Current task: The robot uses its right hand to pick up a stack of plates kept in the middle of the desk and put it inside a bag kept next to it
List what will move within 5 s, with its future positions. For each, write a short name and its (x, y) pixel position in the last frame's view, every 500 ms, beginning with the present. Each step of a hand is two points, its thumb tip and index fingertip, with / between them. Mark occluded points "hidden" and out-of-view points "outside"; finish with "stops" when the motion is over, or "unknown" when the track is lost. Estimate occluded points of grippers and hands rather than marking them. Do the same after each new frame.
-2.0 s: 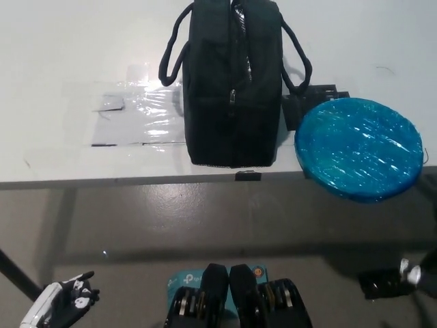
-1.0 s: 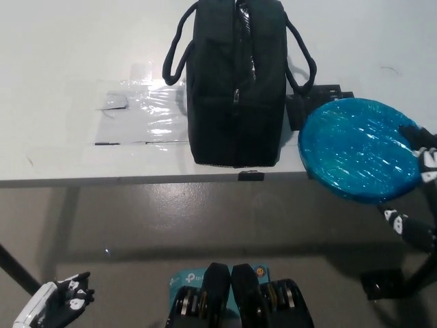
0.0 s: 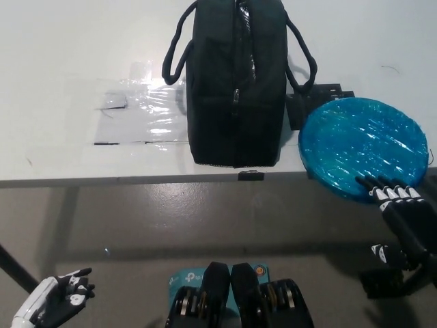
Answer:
blue plastic-wrapped stack of plates: (363, 150) (363, 150) (363, 149) (363, 146) (364, 141) (370, 135) (385, 125) (407, 106) (422, 96) (407, 69) (374, 3)
right robot hand: (372, 247)/(356, 178) (361, 227)/(346, 164) (353, 226)/(335, 168) (355, 220)/(338, 166) (360, 186)/(347, 143) (365, 174)/(352, 145) (380, 158)/(374, 138) (412, 132)/(419, 120) (434, 118)/(436, 113) outside outside

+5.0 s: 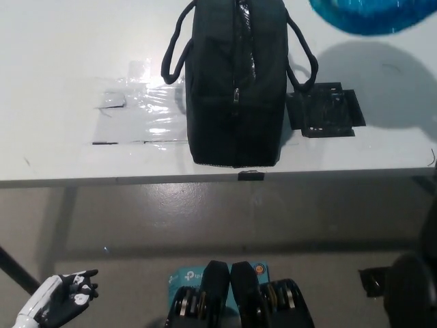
blue plastic-wrapped stack of plates: (374, 3) (311, 0) (286, 3) (274, 11) (252, 26) (250, 37) (246, 48) (243, 54) (245, 64) (251, 68) (255, 66)
left robot hand: (98, 271)/(98, 286) (98, 272)/(98, 286) (98, 272)/(98, 286) (98, 273)/(97, 286) (101, 276)/(100, 289) (102, 282)/(101, 295) (104, 286)/(103, 299) (107, 287)/(105, 300) (107, 289)/(107, 304) (107, 292)/(108, 307) (110, 294)/(109, 308)
right robot hand: outside outside outside outside outside outside outside (234, 5)/(253, 3) (233, 24)/(248, 16) (240, 31)/(255, 20) (249, 24)/(262, 1)

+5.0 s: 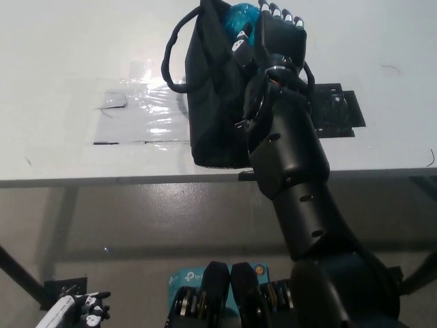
left robot hand: (110, 294)/(109, 308) (109, 297)/(108, 310) (107, 298)/(107, 312) (107, 302)/(107, 317) (107, 303)/(106, 317) (106, 302)/(105, 316) (106, 301)/(106, 315) (108, 298)/(106, 312) (104, 293)/(103, 307) (102, 290)/(102, 304) (102, 289)/(102, 303)
right robot hand: (249, 24)/(262, 1) (251, 23)/(264, 0) outside outside (377, 66)/(436, 20) (365, 212)/(404, 159) (371, 266)/(336, 325) (394, 316)/(386, 305) (384, 320)/(398, 299) (377, 318)/(402, 295) (373, 319)/(399, 297)

